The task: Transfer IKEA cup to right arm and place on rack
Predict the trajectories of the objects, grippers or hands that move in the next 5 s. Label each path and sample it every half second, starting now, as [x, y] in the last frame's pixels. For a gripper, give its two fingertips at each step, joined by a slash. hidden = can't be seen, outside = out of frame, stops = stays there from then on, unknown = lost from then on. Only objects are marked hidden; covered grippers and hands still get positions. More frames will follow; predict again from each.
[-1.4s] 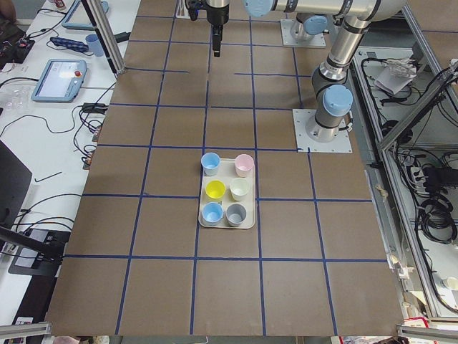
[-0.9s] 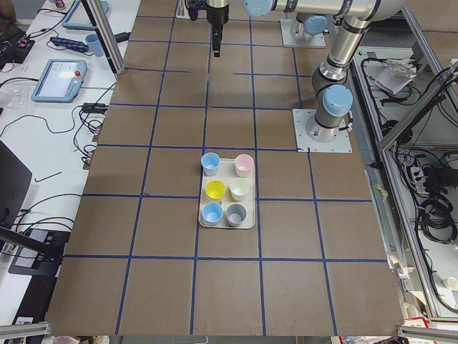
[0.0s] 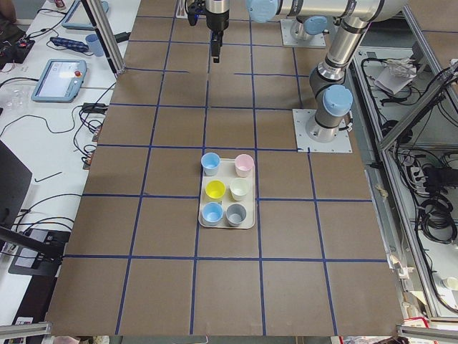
yellow cup: [215, 191] [215, 191] [215, 191] [215, 191] [215, 191] [215, 191] [215, 191] [215, 191] [215, 190] [214, 189] [213, 177]
robot's left gripper: [216, 64]/[219, 49] [214, 100]/[218, 83] [205, 149]/[213, 130] [196, 187]/[208, 168] [198, 200]/[211, 181] [201, 204]/[214, 186] [203, 204]/[215, 187] [203, 205]/[215, 189] [205, 203]/[213, 192] [209, 196]/[210, 195] [207, 194]/[207, 194]

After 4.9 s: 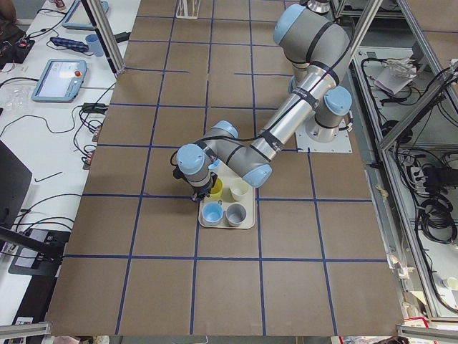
yellow cup: [213, 188] [211, 147] [208, 105] [206, 70] hidden hidden hidden hidden hidden hidden hidden
robot's left gripper: [208, 195]/[209, 195] [201, 177]/[201, 177] [200, 117]/[200, 117] [204, 67]/[205, 66] [209, 29]/[209, 28] [214, 5]/[214, 4] outside outside stops

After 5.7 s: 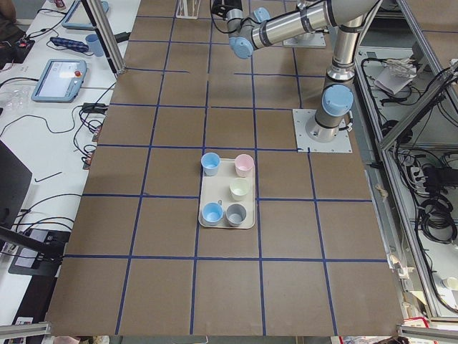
robot's left gripper: outside outside outside outside [221, 5]/outside [218, 37]/[223, 18] [208, 73]/[214, 56] [202, 77]/[209, 62] [209, 61]/[214, 47] [211, 56]/[215, 42] [211, 56]/[215, 42]

